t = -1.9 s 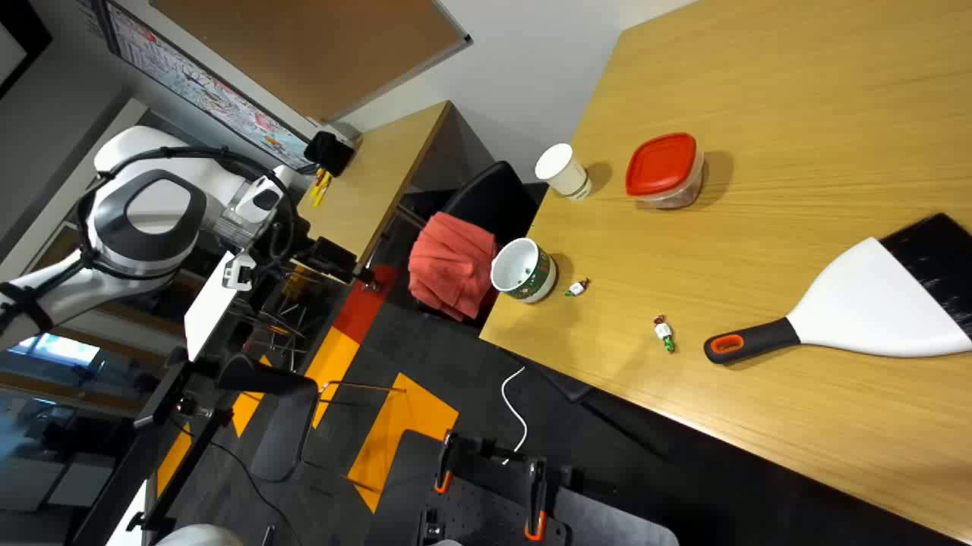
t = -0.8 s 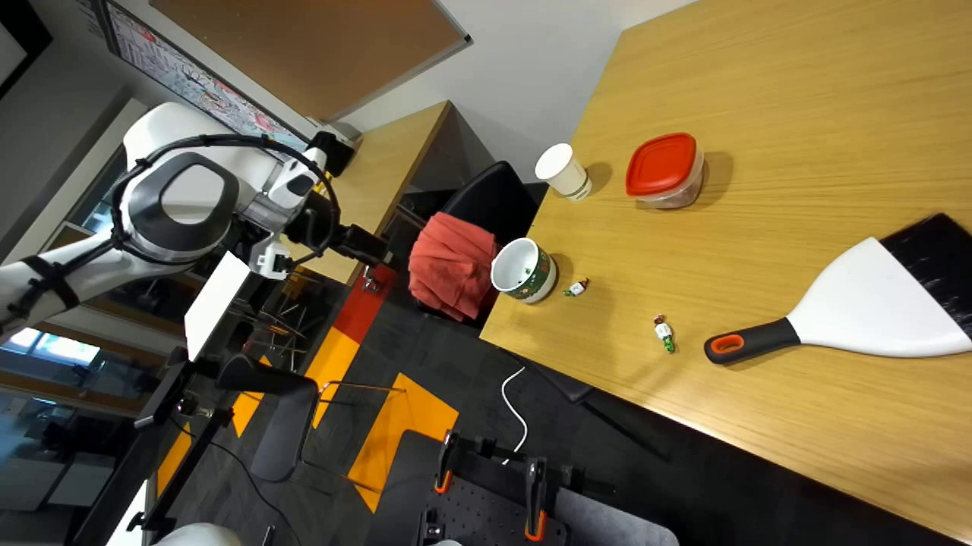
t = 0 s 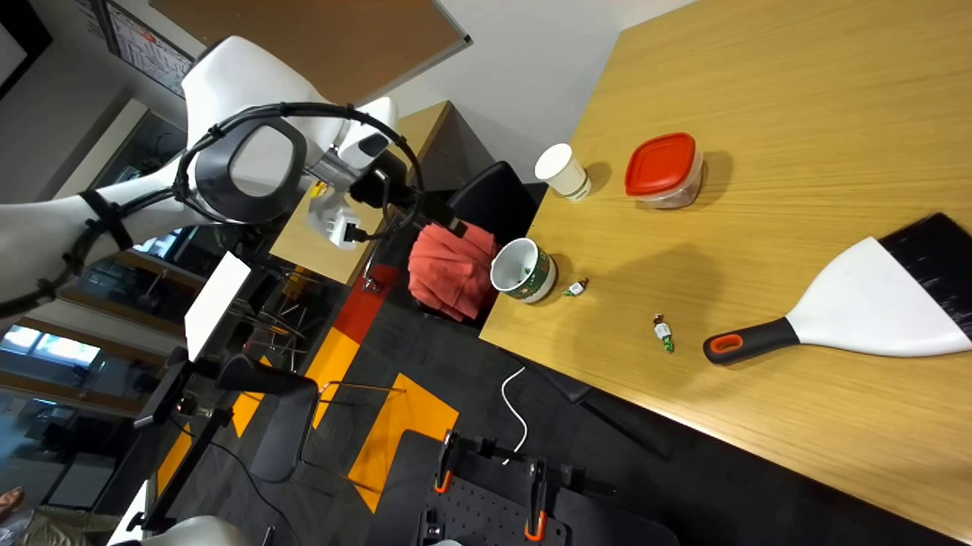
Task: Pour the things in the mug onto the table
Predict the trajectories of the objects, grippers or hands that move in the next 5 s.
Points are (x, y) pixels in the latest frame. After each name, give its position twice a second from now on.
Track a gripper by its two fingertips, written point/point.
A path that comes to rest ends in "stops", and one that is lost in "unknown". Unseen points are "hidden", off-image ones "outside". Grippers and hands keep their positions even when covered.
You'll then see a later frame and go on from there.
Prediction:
gripper: (462, 230)/(432, 220) (463, 233)/(431, 228) (498, 252)/(461, 260) (503, 253)/(465, 262) (514, 251)/(478, 261) (536, 249)/(500, 259) (554, 251)/(518, 260) (561, 257)/(529, 263) (555, 263)/(544, 265) (548, 265)/(544, 265) (544, 249)/(540, 250)

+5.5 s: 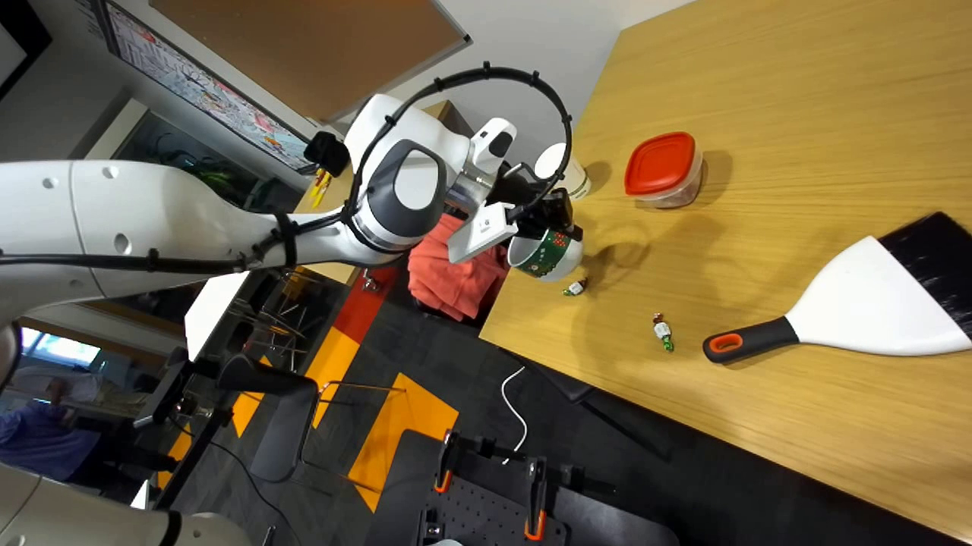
white and green patterned mug: (547, 249) (576, 222) (596, 208) (603, 211) (618, 211) (622, 238) (625, 258) (623, 258) (629, 253) (635, 248) (637, 244)
gripper: (579, 234)/(575, 236) (610, 211)/(607, 213) (616, 202)/(613, 203) (624, 209)/(622, 210) (623, 217)/(623, 216) (619, 251)/(621, 249) (617, 272)/(619, 271) (604, 267)/(608, 266) (604, 258)/(609, 257) (611, 253)/(616, 252) (610, 244)/(616, 244)

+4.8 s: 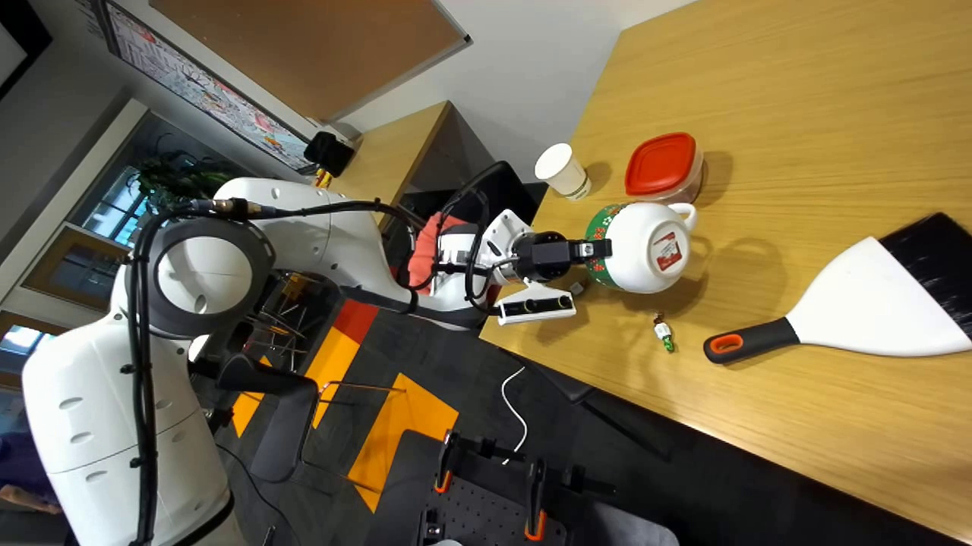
white and green patterned mug: (638, 247) (636, 239) (644, 227) (652, 215) (649, 202) (595, 185) (524, 202) (499, 222) (491, 240) (485, 256) (499, 253)
green foil-wrapped candy: hidden (618, 284) (631, 294) (646, 306) (656, 314) stops
gripper: (611, 248)/(617, 248) (605, 237)/(611, 237) (599, 228)/(605, 228) (637, 220)/(642, 220) (647, 211)/(648, 210) (611, 195)/(610, 194) (539, 208)/(536, 207) (522, 249)/(519, 248) (520, 272)/(517, 270) (506, 274)/(503, 272) (525, 260)/(522, 257)

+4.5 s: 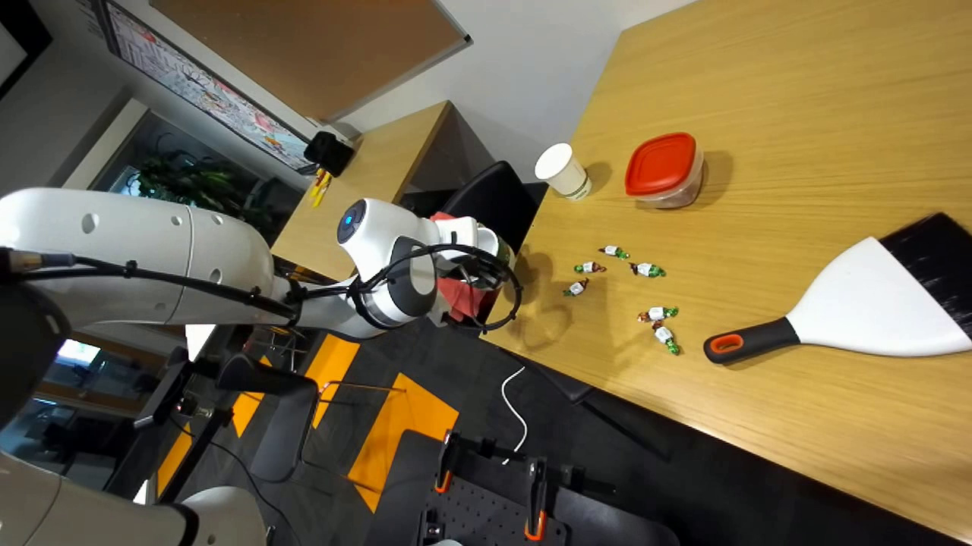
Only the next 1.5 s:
white and green patterned mug: (484, 256) (498, 253) (512, 249) (521, 247)
gripper: (505, 276)/(503, 273) (524, 260)/(521, 258) (539, 262)/(536, 260) (542, 263)/(539, 261)

